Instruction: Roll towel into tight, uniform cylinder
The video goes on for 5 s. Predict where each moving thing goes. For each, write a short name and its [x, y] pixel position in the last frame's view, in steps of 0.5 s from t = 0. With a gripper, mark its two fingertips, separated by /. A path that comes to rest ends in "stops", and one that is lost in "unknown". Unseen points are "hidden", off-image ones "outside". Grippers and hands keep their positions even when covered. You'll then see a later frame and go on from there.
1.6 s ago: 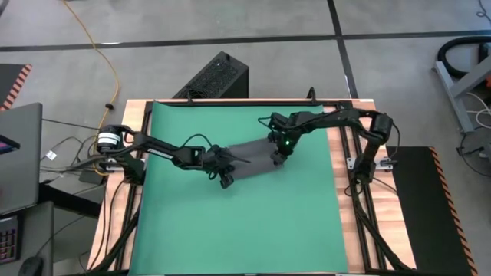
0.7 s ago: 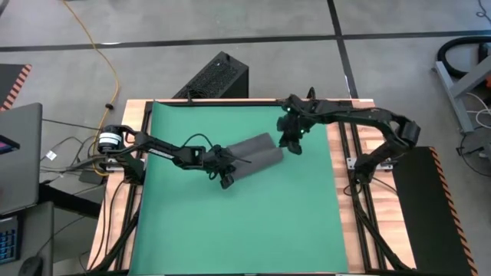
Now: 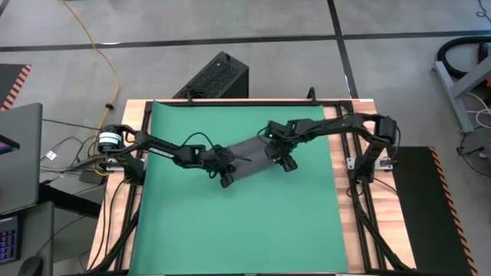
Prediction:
grey towel with white tag: [252, 158] [251, 158] [251, 161] [254, 169] [256, 175] [258, 172] [259, 169] stops
robot's left gripper: [231, 173]/[231, 173] [231, 174]/[231, 174] [232, 176]/[232, 176] [233, 186]/[233, 186] [232, 191]/[232, 191] [231, 198]/[231, 198] [240, 184]/[240, 184] [248, 188]/[248, 188] [248, 175]/[248, 175] [249, 164]/[249, 164] [251, 175]/[251, 175]
robot's right gripper: [276, 163]/[272, 153] [277, 163]/[273, 155] [277, 157]/[276, 155] [280, 171]/[280, 170] [279, 171]/[279, 171] [279, 168]/[279, 167] [279, 171]/[279, 170] stops

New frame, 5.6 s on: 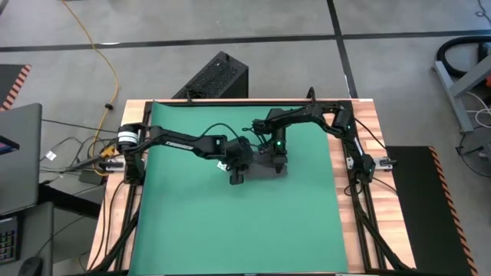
grey towel with white tag: [259, 166] [258, 166] [257, 166] [256, 177] stops
robot's left gripper: [249, 166]/[249, 166] [240, 170]/[240, 170] [238, 172]/[238, 172] [239, 180]/[239, 180] stops
robot's right gripper: [277, 173]/[277, 172] [276, 173]/[276, 172] [277, 156]/[276, 152] [294, 136]/[291, 130] [298, 172]/[295, 165] [283, 193]/[275, 183] [278, 189]/[270, 180] [280, 186]/[276, 178] [286, 183]/[278, 173] [279, 189]/[270, 180] [280, 187]/[274, 177]

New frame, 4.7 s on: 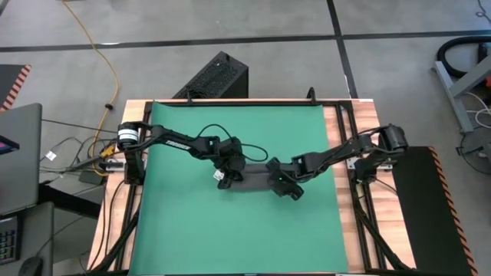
grey towel with white tag: [254, 178] [254, 178] [253, 183] [253, 188] [252, 189] [251, 187] [250, 185] [249, 183] stops
robot's left gripper: [238, 180]/[238, 180] [238, 181]/[238, 181] [238, 189]/[238, 189] [237, 196]/[237, 196] [235, 200]/[235, 200] [234, 197]/[234, 197] [238, 190]/[238, 190] [239, 192]/[239, 192] [239, 187]/[239, 187] [235, 182]/[235, 182] [232, 180]/[232, 180]
robot's right gripper: [279, 186]/[271, 176] [278, 183]/[276, 179] [278, 186]/[277, 185] [276, 179]/[276, 178] [273, 181]/[273, 181] [272, 181]/[273, 181] stops

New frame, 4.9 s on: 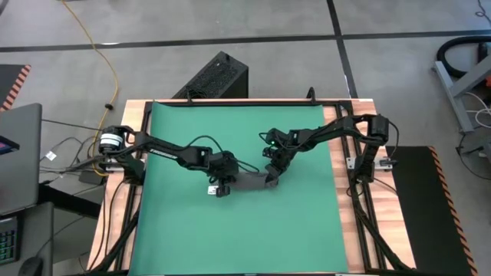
robot's left gripper: [232, 180]/[232, 180] [230, 180]/[230, 180] [230, 180]/[230, 180] [230, 181]/[230, 181] [230, 181]/[230, 181] [228, 181]/[228, 181] [229, 179]/[229, 179] [229, 166]/[229, 166] [236, 167]/[236, 167] [236, 178]/[236, 178] [231, 180]/[231, 180]
robot's right gripper: [269, 182]/[269, 182] [265, 177]/[267, 176] [266, 157]/[267, 153] [258, 170]/[258, 169] [254, 176]/[254, 176] [257, 175]/[257, 175] stops

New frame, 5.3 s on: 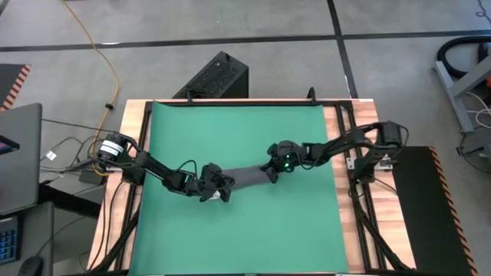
robot's left gripper: [231, 181]/[231, 181] [232, 180]/[232, 180] [232, 181]/[232, 181] [233, 180]/[233, 180] [225, 160]/[225, 160] [204, 142]/[204, 142] [192, 145]/[192, 145] [197, 163]/[197, 163] [198, 162]/[198, 162] [199, 166]/[199, 166] [198, 170]/[198, 170]
robot's right gripper: [260, 168]/[260, 168] [266, 159]/[266, 159] [264, 176]/[264, 176] [270, 178]/[270, 178] [266, 170]/[266, 169] [295, 139]/[295, 139] [325, 142]/[325, 141] [308, 152]/[308, 151] [305, 154]/[305, 153] stops

